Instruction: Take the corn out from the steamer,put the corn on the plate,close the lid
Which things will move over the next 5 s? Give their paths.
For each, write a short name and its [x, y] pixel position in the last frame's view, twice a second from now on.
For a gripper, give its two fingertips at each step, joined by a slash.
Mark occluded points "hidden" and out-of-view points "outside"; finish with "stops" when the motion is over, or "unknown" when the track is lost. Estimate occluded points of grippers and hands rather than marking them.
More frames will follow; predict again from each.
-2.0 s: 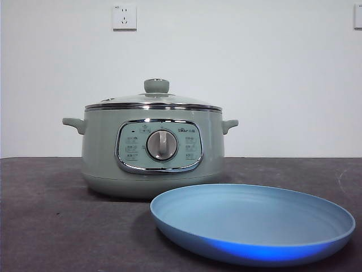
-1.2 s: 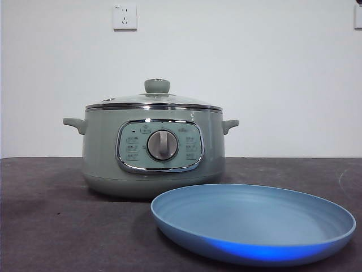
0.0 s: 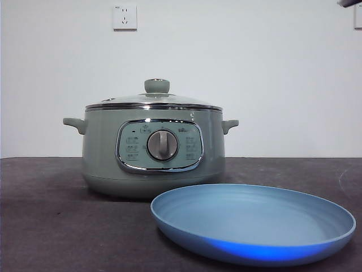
glass lid with green knob: [154, 99] [154, 99] [154, 99] [154, 99] [154, 99] [154, 99] [154, 99] [155, 91] [146, 57] [121, 10] hidden
left gripper: outside outside outside [121, 39]/[147, 25] [139, 79]/[169, 69] [146, 89]/[172, 85] [149, 93]/[173, 92] [149, 82]/[173, 82] [147, 61]/[172, 60] outside outside
right gripper: [338, 3]/[343, 7] [343, 11]/[348, 15] [343, 11]/[348, 15] [343, 12]/[349, 16] [343, 12]/[350, 16] [344, 12]/[350, 16] [344, 12]/[350, 16] [344, 12]/[350, 16] [345, 13]/[351, 17] [341, 12]/[349, 21] [309, 1]/[326, 24]

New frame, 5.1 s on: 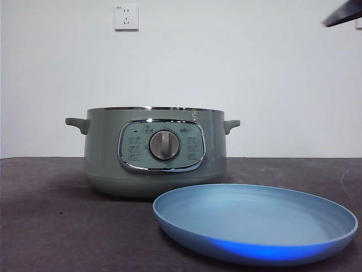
glass lid with green knob: hidden hidden hidden hidden hidden hidden hidden hidden hidden [84, 1] [102, 11]
yellow corn cob: hidden hidden hidden hidden hidden hidden hidden [251, 41] [254, 136] [258, 203] [254, 212]
right gripper: [305, 0]/[324, 25] [207, 11]/[246, 52] [146, 47]/[189, 74] [128, 106]/[169, 117] [137, 143]/[169, 146] [140, 144]/[161, 146] [165, 111]/[189, 108] [208, 63]/[233, 54] [221, 133]/[245, 125] [224, 195]/[248, 189] [211, 189]/[256, 193]

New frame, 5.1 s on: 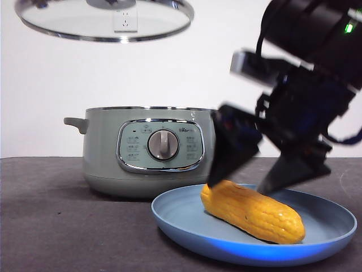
glass lid with green knob: [105, 12] [135, 65] [151, 87] [157, 94] [156, 98] [153, 98] stops
left gripper: outside [133, 52]/[155, 49] [146, 75]/[168, 72] [152, 85]/[175, 82] [152, 91]/[175, 88] [149, 92]/[172, 90] [147, 92]/[171, 91] [147, 92]/[171, 91] [145, 92]/[178, 89] [132, 56]/[167, 46] [82, 22]/[116, 10]
right gripper: [209, 187]/[257, 193] [238, 87]/[292, 114] [264, 65]/[318, 97] [268, 66]/[321, 98] stops

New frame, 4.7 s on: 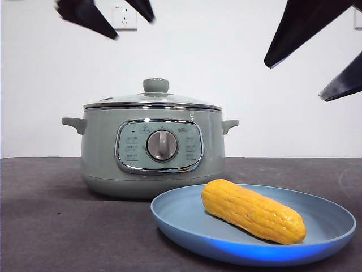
left gripper: [118, 39]/[153, 22] [52, 8]/[85, 0] [45, 2]/[74, 0] outside outside outside outside outside outside outside outside
right gripper: [268, 67]/[320, 97] [268, 68]/[319, 97] [284, 77]/[309, 91] [291, 80]/[305, 90] [296, 83]/[302, 88] stops

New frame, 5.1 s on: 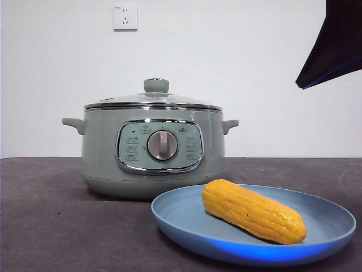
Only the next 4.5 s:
right gripper: [296, 83]/[302, 88] [296, 83]/[302, 88] [318, 50]/[324, 56] outside outside outside outside outside outside outside

